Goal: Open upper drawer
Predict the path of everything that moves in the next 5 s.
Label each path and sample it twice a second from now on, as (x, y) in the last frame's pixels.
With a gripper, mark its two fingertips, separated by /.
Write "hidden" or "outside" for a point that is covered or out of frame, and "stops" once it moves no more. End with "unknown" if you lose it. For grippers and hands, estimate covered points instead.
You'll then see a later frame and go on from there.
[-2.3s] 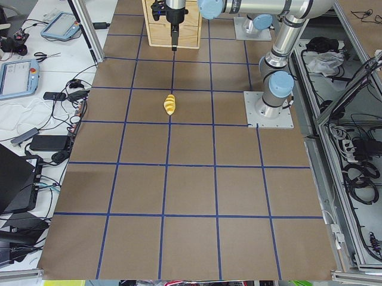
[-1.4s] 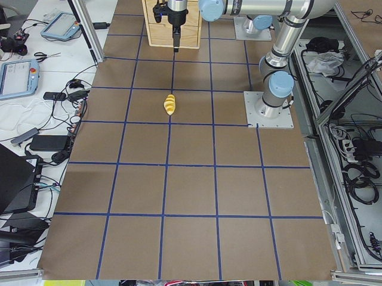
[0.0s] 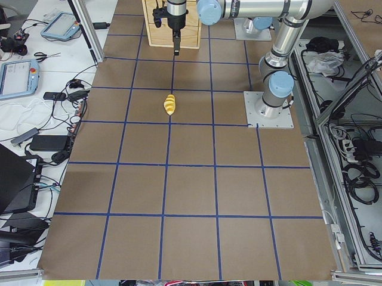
black robot gripper: (177, 55)/(177, 51) (173, 54)/(173, 50) (173, 45)/(174, 41) (174, 35)/(176, 32) (175, 27)/(177, 24) (175, 24)/(177, 22) (175, 25)/(177, 23) (175, 26)/(177, 24) (175, 27)/(177, 25) (172, 28)/(175, 26) (169, 29)/(172, 26)

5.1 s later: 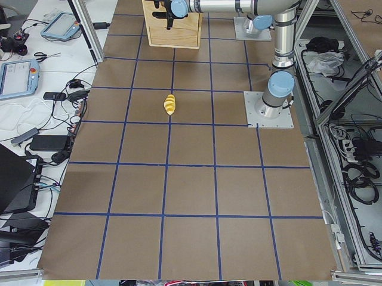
wooden drawer with black handle: (171, 14) (171, 15) (171, 16) (171, 16) (171, 16) (170, 17) (170, 17) (170, 19) (170, 20) stops
black robot gripper: (168, 29)/(171, 26) (166, 31)/(169, 28) (164, 32)/(167, 29) (165, 30)/(168, 27) (166, 31)/(169, 29) (165, 33)/(168, 31) (165, 34)/(168, 31) (164, 36)/(166, 33) (162, 38)/(165, 35) (160, 40)/(163, 37) (159, 41)/(162, 37)

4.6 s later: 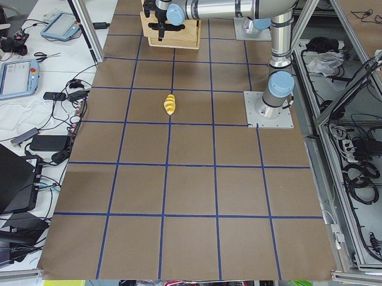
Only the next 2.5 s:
black robot gripper: (160, 41)/(162, 37) (159, 41)/(162, 38) (159, 41)/(161, 38) (162, 39)/(164, 35) (163, 42)/(164, 38) (162, 51)/(163, 47)

